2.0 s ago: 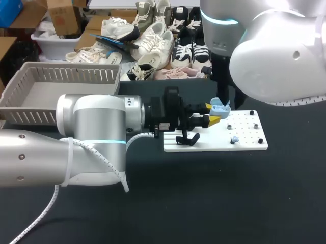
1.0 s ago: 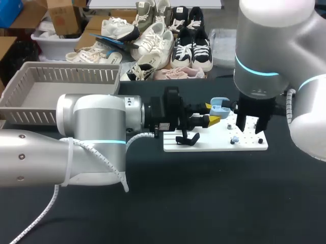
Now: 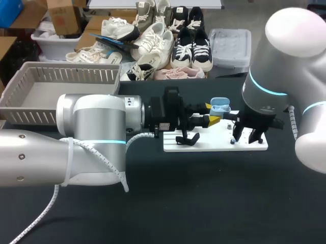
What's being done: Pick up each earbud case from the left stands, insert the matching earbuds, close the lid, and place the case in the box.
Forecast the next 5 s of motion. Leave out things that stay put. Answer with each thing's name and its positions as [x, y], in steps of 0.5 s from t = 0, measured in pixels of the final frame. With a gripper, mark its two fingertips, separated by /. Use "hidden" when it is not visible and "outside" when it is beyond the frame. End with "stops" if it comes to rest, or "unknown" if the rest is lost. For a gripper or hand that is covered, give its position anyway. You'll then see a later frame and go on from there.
light blue earbud case: [220, 108] [210, 102] [203, 98] stops
light blue earbud: [225, 108] [215, 101] [207, 98] stops
robot's left gripper: [217, 111]/[219, 118] [206, 104]/[209, 111] [200, 101]/[202, 108] stops
robot's right gripper: [240, 139]/[249, 140] [240, 139]/[249, 141] [236, 139]/[248, 142] [233, 140]/[245, 143] [230, 140]/[241, 144] [233, 142]/[242, 145] [233, 141]/[242, 145] [234, 141]/[239, 143] [233, 140]/[238, 142] [234, 139]/[238, 140] [236, 140]/[241, 141]

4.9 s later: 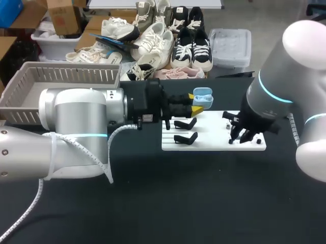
light blue earbud: [237, 138] hidden hidden [242, 145] [240, 133] [231, 122] [220, 112] [206, 105] [203, 100] [202, 96] [202, 96]
robot's right gripper: [236, 139]/[241, 140] [239, 143]/[244, 144] [242, 148]/[247, 148] [245, 147]/[250, 145] [244, 132]/[248, 130] [236, 121]/[240, 118] [223, 111]/[227, 109] [207, 103]/[211, 100] [204, 95]/[208, 93] [202, 93]/[206, 91] [201, 93]/[205, 91]

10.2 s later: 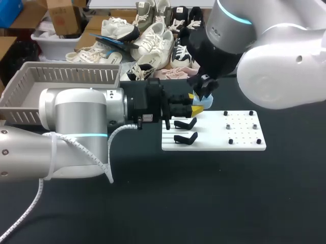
light blue earbud case: [203, 98] [203, 98] [203, 98] [203, 98] [203, 98] [203, 99] [203, 101] [203, 100] [181, 94] [143, 87] [105, 87]
robot's left gripper: [200, 100]/[202, 107] [200, 101]/[202, 108] [200, 101]/[202, 108] [200, 101]/[202, 108] [200, 101]/[202, 108] [200, 101]/[202, 108] [200, 101]/[202, 108] [200, 100]/[202, 107] [178, 94]/[180, 100] [137, 85]/[140, 91] [102, 89]/[105, 94]
robot's right gripper: [200, 97]/[204, 95] [198, 97]/[206, 93] [198, 92]/[205, 88] [201, 78]/[209, 75] [202, 84]/[209, 82] [204, 88]/[211, 86] [205, 89]/[212, 87] [212, 86]/[219, 84] [225, 87]/[233, 86] [233, 93]/[242, 92] [232, 100]/[241, 99]

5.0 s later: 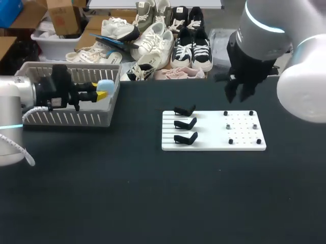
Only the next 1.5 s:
light blue earbud case: [105, 87] [95, 95] [84, 102] [73, 109]
robot's left gripper: [102, 89]/[105, 94] [88, 92]/[91, 96] [86, 89]/[90, 95] [90, 77]/[97, 91]
robot's right gripper: [232, 100]/[241, 99] [225, 105]/[233, 104] [223, 105]/[231, 104] [224, 101]/[233, 101]

